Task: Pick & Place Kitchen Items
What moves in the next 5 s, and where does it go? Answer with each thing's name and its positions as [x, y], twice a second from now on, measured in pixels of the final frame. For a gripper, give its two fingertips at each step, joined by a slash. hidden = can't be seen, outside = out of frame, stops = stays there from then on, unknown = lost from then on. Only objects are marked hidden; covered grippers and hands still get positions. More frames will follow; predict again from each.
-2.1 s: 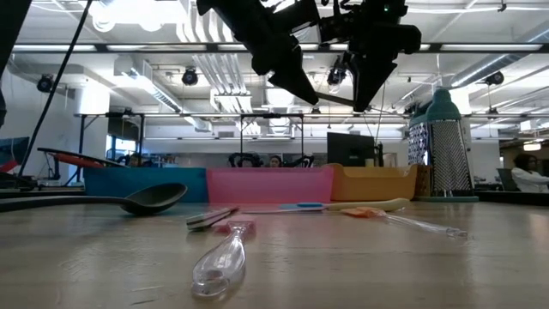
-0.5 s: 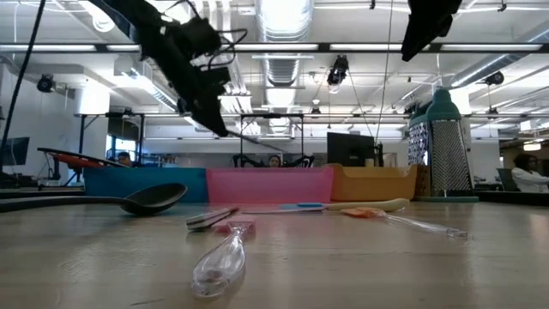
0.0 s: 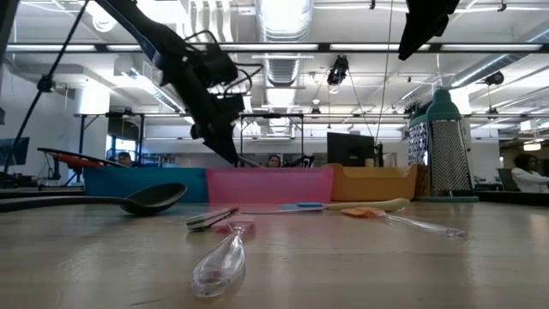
robot's left gripper: [235, 163]/[237, 163] [243, 180]/[245, 181] [237, 182]/[242, 184] [234, 170]/[241, 170] [247, 147]/[253, 145] [219, 111]/[224, 104] [198, 76]/[201, 64] [198, 79]/[201, 67] [199, 82]/[201, 71] stops
robot's right gripper: [402, 54]/[402, 59] [402, 55]/[402, 60] [403, 57]/[403, 62] [404, 58]/[404, 63] [403, 56]/[404, 61] [366, 53]/[365, 57] [334, 62]/[332, 64] [323, 116]/[317, 114] [323, 170]/[313, 165] [315, 196]/[303, 190] [319, 214]/[307, 208]

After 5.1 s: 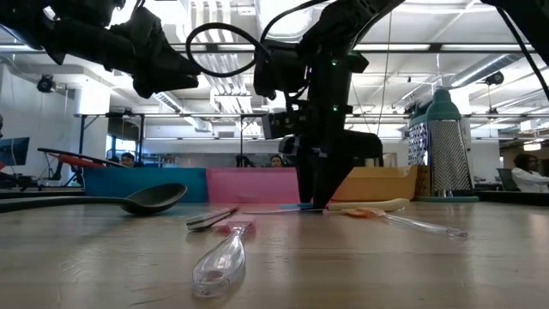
blue spatula with clear handle: [331, 205] [335, 202] [338, 178] [345, 169] [351, 160] [357, 153] hidden hidden hidden hidden hidden
robot's right gripper: [320, 217]/[308, 212] [316, 217]/[313, 216] [317, 184]/[316, 184] [328, 118]/[328, 117] [331, 126]/[330, 125] [342, 158]/[342, 157] [349, 178]/[349, 177] [353, 182]/[353, 181] [350, 180]/[348, 177] [345, 174]/[343, 170] [339, 146]/[339, 146]

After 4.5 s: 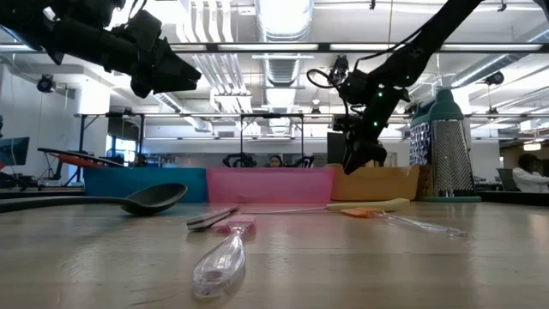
black serving spoon: [99, 201] [99, 201] [99, 201] [99, 201] [100, 201] [102, 201] [104, 202] [129, 173] [148, 73] [125, 105] [130, 136]
robot's left gripper: [197, 86]/[201, 77] [197, 86]/[201, 77] [193, 97]/[198, 85] [173, 101]/[180, 91] [150, 134]/[162, 125] [124, 182]/[141, 177] [116, 229]/[132, 233] [163, 173]/[166, 175] [187, 67]/[189, 69] [162, 111]/[163, 113] [160, 150]/[159, 152]
robot's right gripper: [345, 174]/[343, 170] [339, 146]/[339, 146] [345, 114]/[345, 114] [381, 115]/[381, 115] [394, 115]/[394, 115] [391, 112]/[391, 112] [386, 113]/[386, 113] [382, 120]/[382, 120] [370, 113]/[370, 113] stops

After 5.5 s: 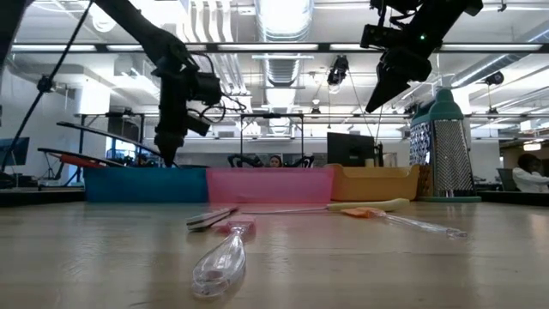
black serving spoon: [131, 143] [127, 153] [120, 161] stops
knife with pale yellow handle: [331, 207] [331, 207] [331, 207] [331, 207] [331, 207] [331, 207] [331, 207] [330, 207] [325, 205] [325, 207] [336, 195]
robot's left gripper: [169, 164]/[169, 166] [159, 179]/[159, 181] [158, 170]/[156, 177] [157, 146]/[157, 154] [187, 108]/[197, 112] [211, 107]/[219, 106] [206, 104]/[212, 104] [206, 105]/[212, 104] [204, 109]/[210, 109] stops
robot's right gripper: [367, 112]/[367, 112] [368, 112]/[368, 112] [373, 120]/[373, 120] [372, 120]/[372, 119] [358, 105]/[358, 105] [368, 95]/[368, 95] [362, 93]/[361, 95] [377, 163]/[372, 164] [377, 204]/[370, 199] [386, 212]/[382, 209] [397, 196]/[395, 195]

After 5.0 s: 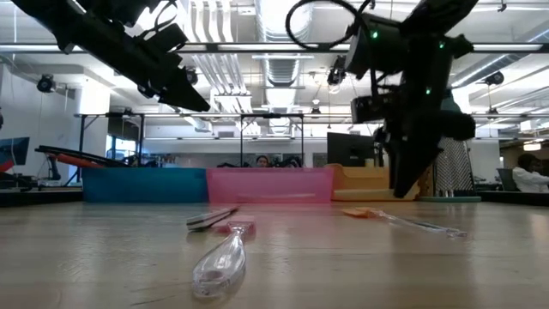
knife with pale yellow handle: [336, 195] [328, 92] [321, 49] [314, 6] [314, 5] [314, 5] [314, 6] [288, 51] [268, 98] [269, 149] [268, 154]
robot's left gripper: [204, 109]/[210, 109] [204, 108]/[211, 108] [224, 68]/[229, 60] [259, 24]/[261, 12] [304, 7]/outside outside outside [297, 42]/[298, 41] [263, 111]/[264, 111] [260, 158]/[261, 158] [254, 172]/[256, 173]
robot's right gripper: [397, 196]/[395, 195] [366, 113]/[366, 114] [334, 26]/[334, 28] [315, 19]/[316, 21] [315, 15]/[315, 17] [315, 16]/[315, 18] [315, 17]/[315, 19] [321, 47]/[323, 52] [330, 71]/[336, 72] [334, 80]/[341, 80] [334, 81]/[341, 81]

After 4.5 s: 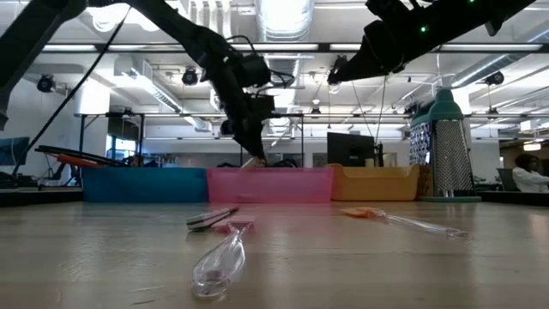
knife with pale yellow handle: [269, 149] [268, 154] [267, 159] [270, 158] [273, 172] hidden hidden hidden hidden hidden hidden
robot's left gripper: [260, 158]/[261, 158] [254, 172]/[256, 173] [252, 174]/[253, 174] [252, 170]/[254, 171] [253, 186]/[254, 187] [250, 196]/[252, 197] [254, 166]/[259, 167] [270, 93]/[275, 90] [261, 68]/[266, 65] [238, 73]/[242, 68] [226, 87]/[224, 85]
robot's right gripper: [334, 80]/[341, 80] [334, 81]/[341, 81] [334, 80]/[341, 80] [332, 77]/[340, 78] [333, 79]/[340, 79] [333, 79]/[340, 80] [333, 79]/[340, 79] [332, 78]/[340, 81] [316, 27]/[322, 43] outside/[317, 17] outside

